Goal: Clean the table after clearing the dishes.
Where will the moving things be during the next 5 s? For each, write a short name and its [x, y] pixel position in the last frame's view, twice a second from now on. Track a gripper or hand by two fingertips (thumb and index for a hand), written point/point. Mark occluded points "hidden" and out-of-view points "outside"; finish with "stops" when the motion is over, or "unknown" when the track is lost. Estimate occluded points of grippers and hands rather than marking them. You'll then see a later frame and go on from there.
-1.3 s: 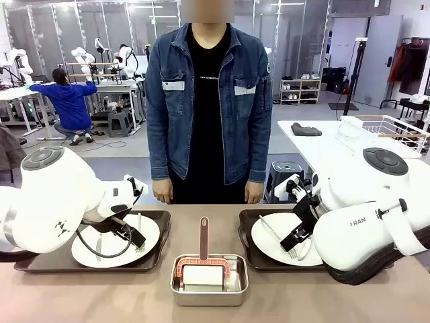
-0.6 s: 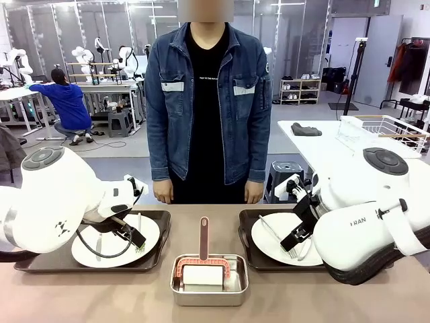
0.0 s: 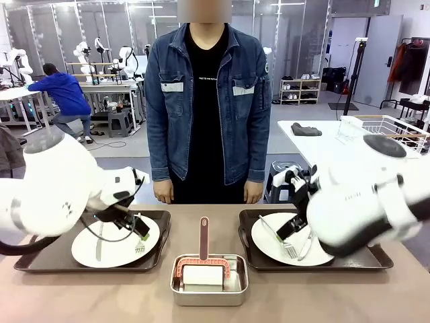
dark brown tray: [310, 240] [310, 240] [310, 240] [310, 240] [310, 240] [310, 240] [310, 240] [309, 239] [294, 227] [284, 198] [300, 172]
white plate: [295, 239] [295, 239] [295, 239] [295, 239] [295, 239] [295, 239] [295, 239] [295, 239] [284, 227] [279, 198] [299, 172]
silver fork: [278, 238] [278, 238] [278, 238] [278, 238] [278, 238] [278, 238] [278, 238] [278, 238] [270, 228] [268, 200] [291, 172]
silver table knife: [309, 239] [309, 239] [309, 239] [309, 239] [309, 239] [309, 239] [309, 239] [309, 239] [297, 225] [287, 194] [302, 169]
hand on the left: [173, 199]/[169, 204] [172, 199]/[169, 204] [171, 199]/[168, 204] [170, 199]/[167, 204] [166, 200]/[163, 204] [184, 199]/[181, 204] [215, 203]/[215, 211] [239, 214]/[234, 221] [231, 214]/[228, 222] [234, 199]/[229, 203] [273, 179]/[267, 182]
hand on the right: [244, 200]/[248, 204] [243, 200]/[247, 204] [243, 200]/[247, 204] [242, 200]/[246, 204] [239, 200]/[243, 204] [254, 193]/[257, 198] [317, 193]/[324, 200] [341, 211]/[352, 213] [315, 200]/[325, 200] [285, 174]/[293, 173] [284, 153]/[290, 152]
robot's left gripper: [144, 240]/[122, 227] [142, 197]/[126, 198] [68, 172]/[76, 190] outside outside stops
robot's right gripper: [304, 227]/[282, 241] [292, 200]/[277, 200] [332, 195]/[340, 175] [420, 213]/outside outside stops

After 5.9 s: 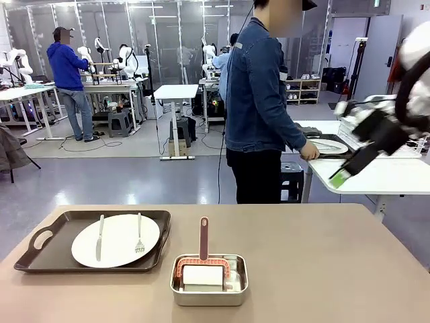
hand on the left: [318, 153]/[314, 159] [302, 123]/[300, 128] outside outside outside outside outside outside outside outside outside
robot's right gripper: [336, 182]/[336, 184] [290, 204]/[289, 217] [291, 206]/[290, 218] [283, 203]/[282, 216] [237, 202]/[237, 216] [216, 208]/[216, 221] [209, 223]/[206, 236] [206, 232]/[204, 244] [204, 245]/[204, 247] [204, 243]/[204, 246] [205, 241]/[204, 243]

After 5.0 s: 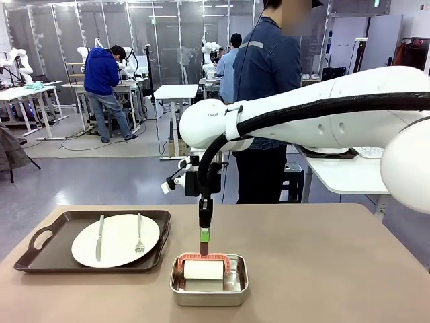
pink lint roller: [204, 254] [227, 244] [250, 234] [268, 225] [270, 223] [275, 224] [268, 231] [281, 234] [294, 236] [321, 237] [359, 235]
dark grey cloth: hidden hidden hidden hidden hidden [314, 105] [314, 106] hidden hidden [306, 109] [308, 117]
hand on the left: outside outside outside outside outside [317, 110]/[319, 115] [320, 112]/[322, 117] [329, 113]/[331, 118] [338, 113]/[339, 119] [329, 136]/[333, 140] [325, 146]/[326, 152]
robot's right gripper: [205, 241]/[204, 243] [221, 206]/[219, 208] [266, 193]/[262, 194] [281, 212]/[276, 212] [280, 209]/[274, 208] [288, 216]/[282, 212] [277, 225]/[271, 221] [275, 230]/[270, 226] [295, 232]/[290, 228] [333, 233]/[328, 229] [373, 228]/[367, 225]

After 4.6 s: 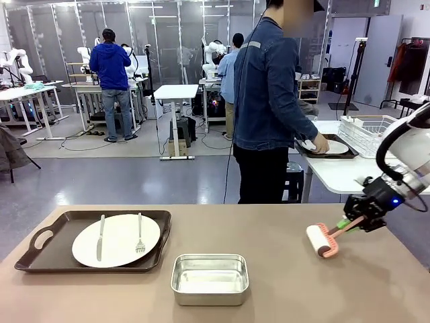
pink lint roller: [331, 237] [365, 235] [377, 217] [384, 203] [385, 203] [386, 205] [373, 197] [339, 187] [255, 190] [234, 219] [232, 217]
white plate: [325, 146] [325, 146] [323, 134] [322, 125] [323, 126] [324, 126] [322, 123] [320, 124] hidden hidden hidden
dark grey cloth: [306, 109] [309, 118] [317, 120] [318, 121] [320, 127] [325, 133] hidden hidden hidden hidden hidden
hand on the left: [322, 147]/[327, 151] [325, 145]/[326, 152] [323, 132]/[323, 138] [321, 122]/[319, 128] [321, 122]/[319, 128] [321, 121]/[320, 127] [319, 119]/[317, 125] [317, 119]/[315, 124] [318, 117]/[316, 122] outside outside
robot's right gripper: [342, 232]/[337, 228] [378, 227]/[372, 224] [390, 213]/[384, 211] [396, 189]/[389, 188] [398, 192]/[390, 191] [398, 192]/[390, 191] [398, 192]/[390, 191] [349, 163]/[343, 165] [265, 155]/[261, 160] [235, 207]/[233, 213] [235, 195]/[232, 201]

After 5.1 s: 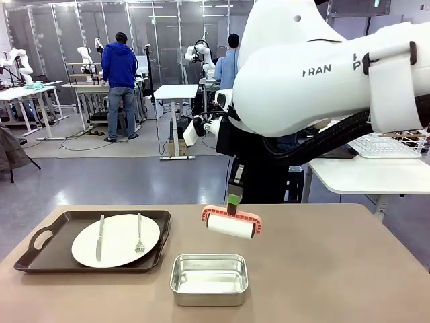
pink lint roller: [232, 215] [210, 227] [201, 247] [200, 254] [202, 253] [206, 254] [211, 256] [209, 259] stops
hand on the left: outside outside outside outside outside outside outside [290, 155]/[285, 162] [279, 161]/[273, 167] [227, 178]/[226, 183] [189, 188]/[190, 193]
robot's right gripper: [235, 195]/[232, 202] [213, 207]/[210, 214] [196, 231]/[194, 237] [201, 238]/[201, 244] [208, 238]/[208, 244] [215, 232]/[215, 237] [219, 240]/[219, 245] [210, 244]/[210, 249] [207, 239]/[206, 251] [207, 223]/[206, 237] [208, 208]/[206, 229]

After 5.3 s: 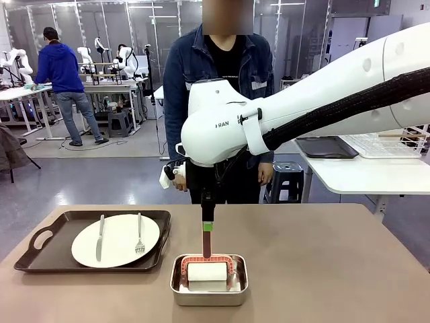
dark brown tray: [98, 242] [98, 242] [98, 242] [98, 242] [98, 242] [98, 242] [98, 242] [98, 242] [101, 239] [122, 227] [188, 192]
white plate: [116, 241] [116, 241] [116, 241] [116, 241] [116, 241] [116, 241] [116, 241] [116, 241] [118, 238] [137, 225] [200, 188]
silver fork: [140, 233] [140, 233] [140, 233] [140, 233] [140, 233] [140, 233] [140, 233] [140, 233] [142, 231] [158, 219] [212, 182]
silver table knife: [99, 238] [99, 238] [99, 238] [99, 238] [99, 238] [99, 238] [99, 238] [99, 238] [102, 236] [121, 224] [181, 188]
hand on the left: [187, 186]/[186, 191] [200, 188]/[198, 192] [189, 191]/[186, 196] [156, 196]/[153, 202] [145, 200]/[141, 206] [164, 201]/[161, 207] [155, 201]/[151, 207] [109, 198]/[102, 205] [78, 203]/[67, 209] [85, 207]/[74, 211] [134, 184]/[126, 189]
hand on the right: [259, 180]/[262, 185] [275, 199]/[279, 203] [268, 199]/[272, 204] [240, 200]/[243, 206] [227, 201]/[231, 207] [239, 201]/[243, 207] [238, 201]/[242, 207] [208, 199]/[212, 206] [182, 204]/[186, 211] [180, 204]/[186, 210] [218, 174]/[226, 177]
robot's right gripper: [209, 209]/[207, 230] [209, 209]/[207, 230] [209, 207]/[206, 225] [248, 183]/[241, 179] [335, 205]/[338, 183] [429, 235]/outside outside stops

